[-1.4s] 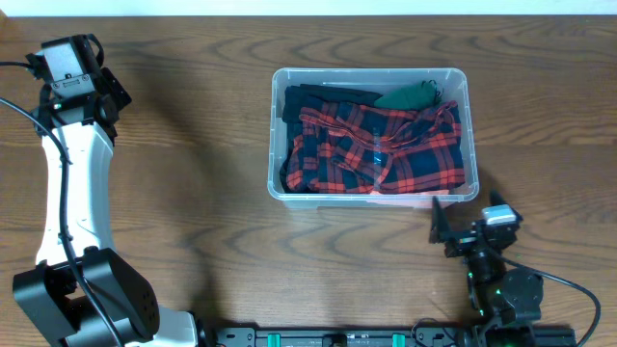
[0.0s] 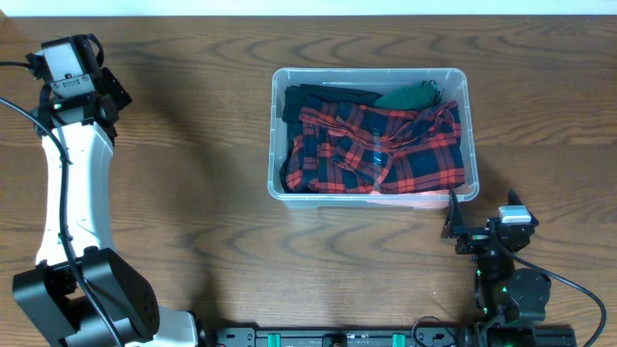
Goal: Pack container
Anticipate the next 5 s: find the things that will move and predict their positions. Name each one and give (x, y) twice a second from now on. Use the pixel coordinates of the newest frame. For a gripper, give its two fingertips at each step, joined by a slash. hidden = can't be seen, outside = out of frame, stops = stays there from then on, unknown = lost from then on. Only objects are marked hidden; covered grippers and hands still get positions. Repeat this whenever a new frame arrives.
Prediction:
robot's left gripper: (50, 119)/(97, 91) (50, 119)/(97, 91) (50, 119)/(97, 91) (56, 135)/(103, 108) (98, 222)/(145, 197) (117, 270)/(162, 244) (132, 250)/(173, 224) (139, 251)/(180, 225) (141, 238)/(183, 214) (142, 230)/(185, 207) (150, 213)/(196, 197)

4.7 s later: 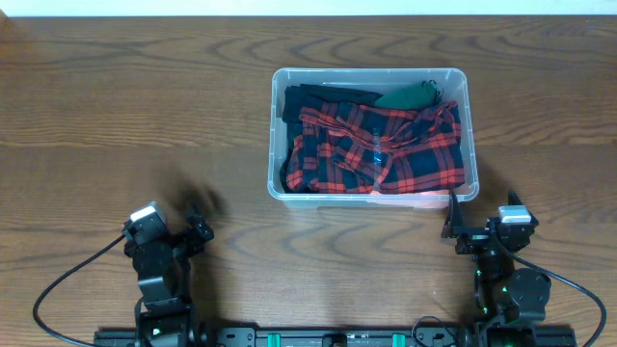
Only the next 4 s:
robot's left gripper: (147, 222)/(191, 203) (154, 207)/(203, 194) (156, 199)/(209, 195) stops

